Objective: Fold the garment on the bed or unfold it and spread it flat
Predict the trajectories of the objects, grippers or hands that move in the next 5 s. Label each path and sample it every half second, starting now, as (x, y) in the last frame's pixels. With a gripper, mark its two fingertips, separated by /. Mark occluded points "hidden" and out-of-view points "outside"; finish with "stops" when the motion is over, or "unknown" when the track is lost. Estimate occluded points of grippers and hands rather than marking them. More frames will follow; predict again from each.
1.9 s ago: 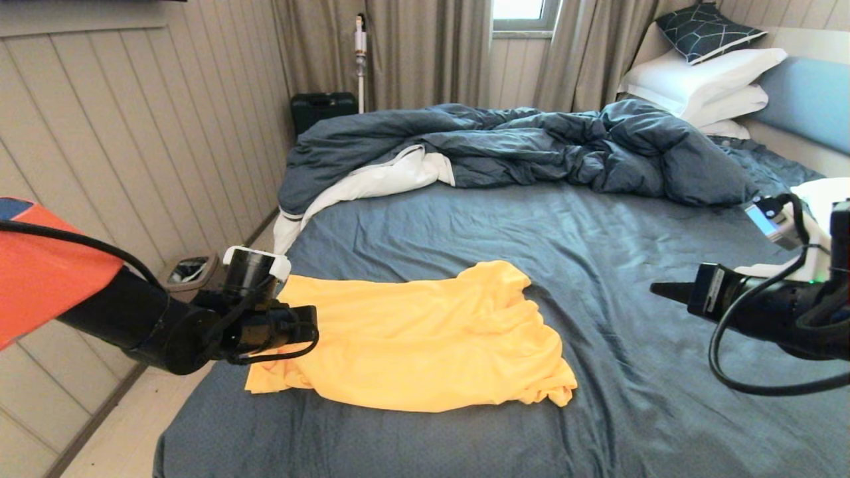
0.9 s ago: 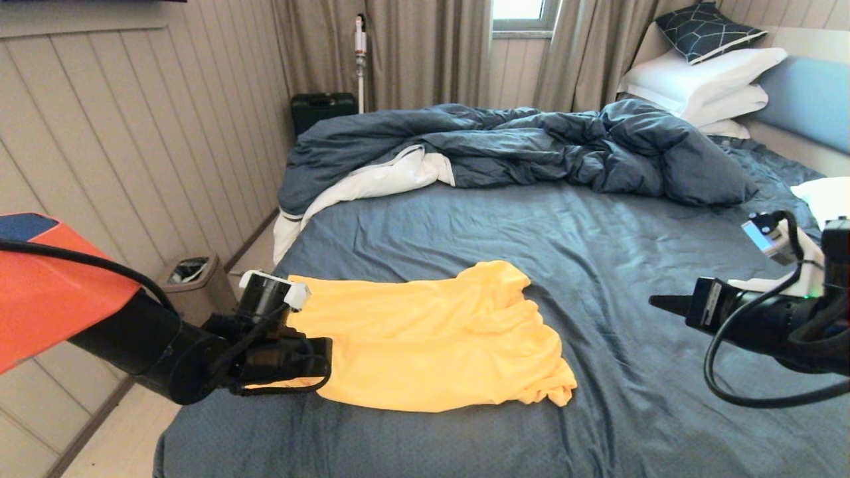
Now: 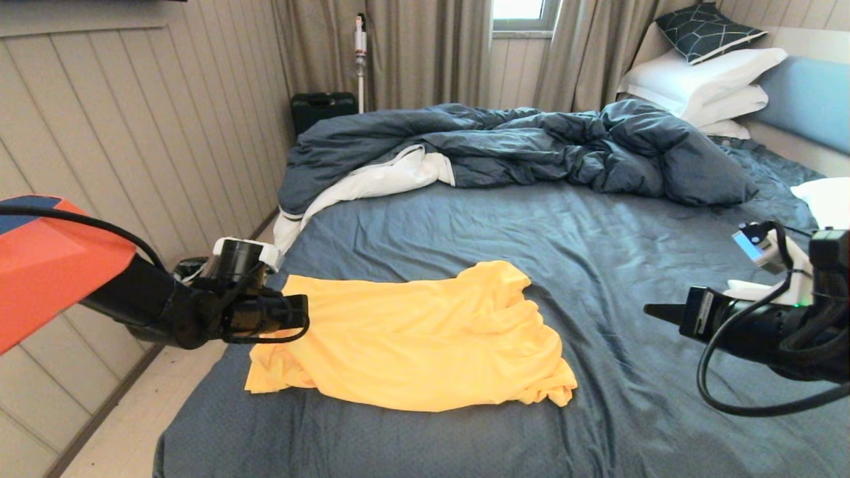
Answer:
robot's left gripper: (300, 316)/(301, 316) (298, 317)/(299, 317) (257, 324)/(259, 323) (165, 363)/(198, 347) (166, 368)/(213, 342) (215, 377)/(259, 349) (243, 376)/(285, 349) (255, 374)/(297, 346) (271, 368)/(281, 362) stops
robot's right gripper: (644, 307)/(646, 308) (643, 309)/(644, 309) (641, 315)/(643, 316) (630, 323)/(660, 340) (616, 318)/(660, 348) (627, 291)/(675, 326) (626, 290)/(676, 326) (624, 289)/(675, 325) (623, 293)/(674, 330) (593, 307)/(644, 339) (563, 327)/(613, 354)

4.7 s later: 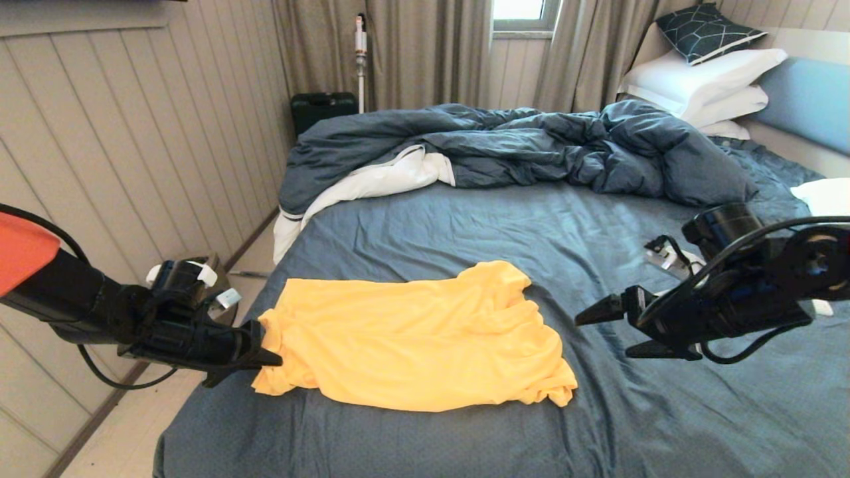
yellow shirt: (418, 341) (418, 341) (418, 341) (418, 341) (418, 341) (418, 341) (418, 343) (418, 346) (420, 351) (422, 360) (424, 372)
robot's left gripper: (278, 367)/(279, 367) (278, 365)/(280, 364) (284, 366)/(285, 365) (286, 368)/(287, 367) (286, 367)/(288, 366) (286, 370)/(288, 369) (282, 377)/(283, 376) (279, 384)/(280, 383) (276, 396)/(278, 395) (265, 414)/(267, 413) (256, 429)/(258, 429)
robot's right gripper: (577, 323)/(629, 352) (550, 333)/(599, 358) (528, 347)/(579, 367) (521, 354)/(572, 373) (526, 358)/(563, 371) (544, 366)/(546, 367) (551, 369)/(553, 369) (564, 374)/(566, 375) (574, 381)/(575, 381) (597, 404)/(599, 404) (611, 423)/(613, 423)

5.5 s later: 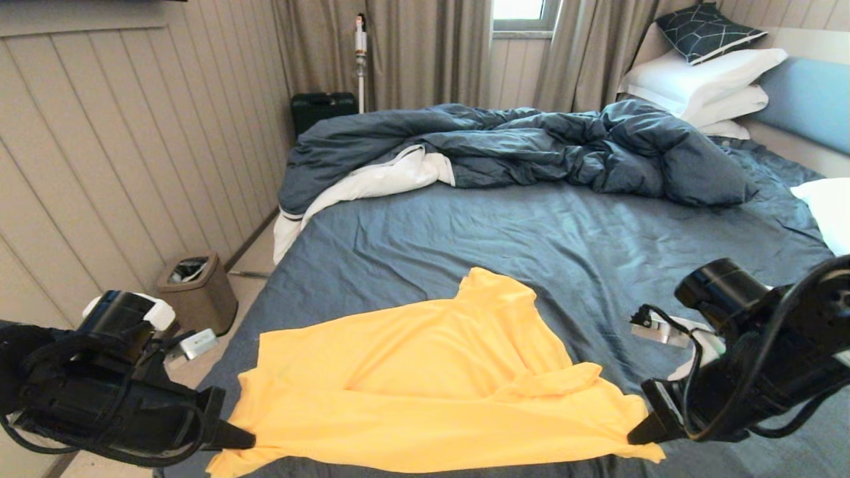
robot's left gripper: (247, 448)/(249, 447) (244, 454)/(246, 453) (249, 448)/(251, 447) (224, 468)/(252, 459) (216, 434)/(263, 421) (233, 370)/(259, 360) (249, 354)/(250, 354) (241, 367)/(256, 360) (250, 369)/(282, 353) (271, 360)/(295, 348) (289, 357)/(290, 356)
robot's right gripper: (634, 442)/(635, 442) (638, 444)/(640, 444) (625, 441)/(627, 440) (616, 455)/(649, 452) (599, 416)/(646, 415) (572, 341)/(603, 347) (598, 322)/(599, 322) (605, 315)/(607, 316) (604, 320)/(606, 321) stops

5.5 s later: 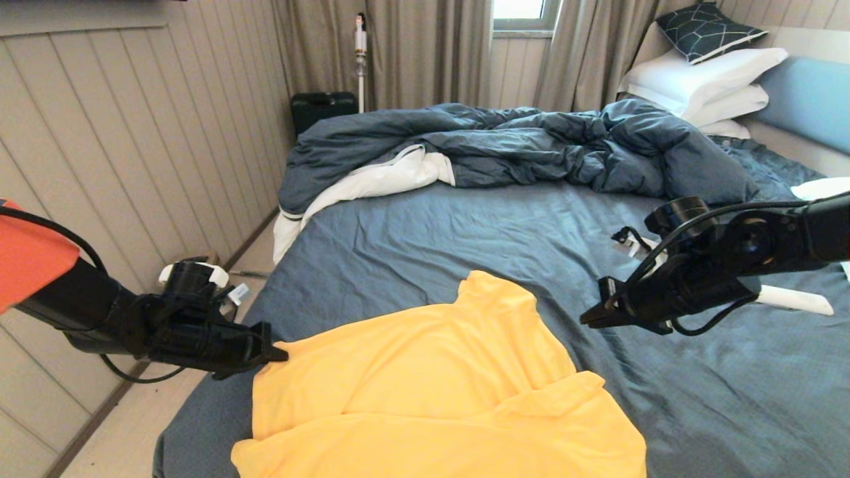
robot's left gripper: (284, 361)/(285, 361) (282, 364)/(283, 363) (284, 361)/(285, 360) (283, 361)/(284, 361) (283, 359)/(284, 359) (284, 359)/(285, 358) (284, 360)/(285, 360) (285, 359)/(285, 358) (283, 350)/(284, 350) (270, 364)/(271, 363) (255, 376)/(256, 376)
robot's right gripper: (583, 322)/(590, 324) (541, 326)/(573, 334) (522, 311)/(561, 323) (508, 308)/(551, 322) (501, 308)/(544, 323) (504, 299)/(548, 314) (498, 304)/(541, 317) (512, 310)/(528, 315) (524, 308)/(525, 308) (532, 306)/(533, 306) (546, 324)/(547, 324)

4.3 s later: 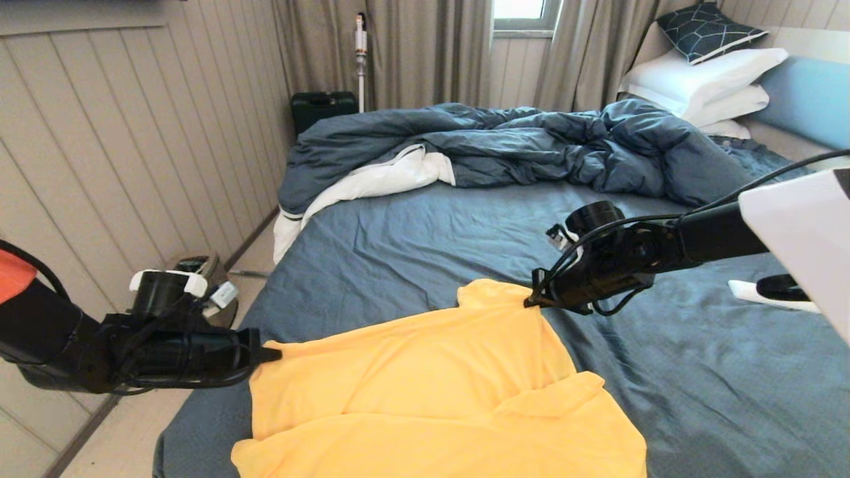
yellow shirt: (434, 406) (434, 413) (436, 421) (438, 426) stops
robot's left gripper: (277, 359)/(278, 359) (259, 370)/(260, 369) (248, 395)/(249, 394) (245, 418)/(246, 417) (232, 435)/(254, 427) (219, 414)/(260, 401) (232, 368)/(268, 352) (257, 353)/(258, 353) stops
robot's right gripper: (528, 305)/(530, 305) (539, 317)/(541, 317) (557, 337)/(558, 337) (559, 355)/(561, 355) (555, 370)/(573, 373) (550, 344)/(588, 348) (537, 313)/(577, 320) (525, 325)/(528, 325) (505, 340)/(517, 341) (494, 343)/(527, 343) (495, 350)/(515, 349)

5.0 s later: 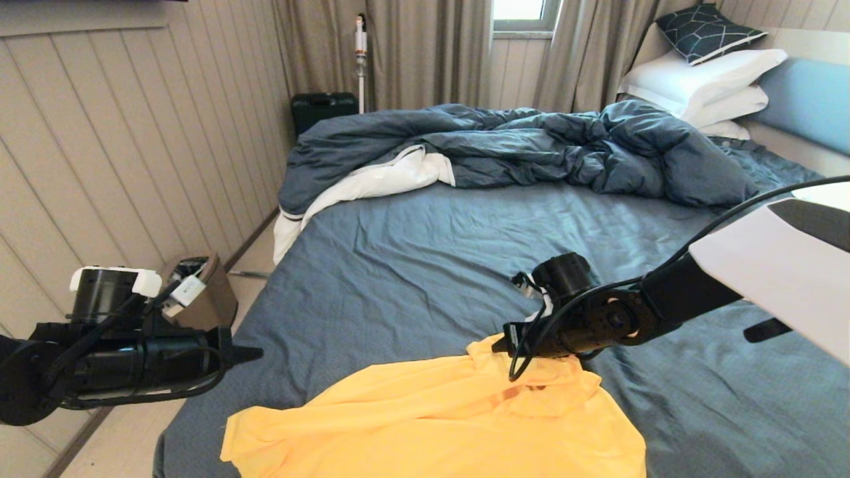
robot's right gripper: (495, 350)/(515, 349) (508, 345)/(510, 345) (523, 347)/(524, 347) (547, 398)/(549, 398) (548, 408)/(569, 403) (535, 365)/(578, 357) (532, 356)/(540, 355) (531, 394)/(533, 393) (566, 444)/(568, 444) (580, 429)/(582, 428) (552, 358)/(553, 358)

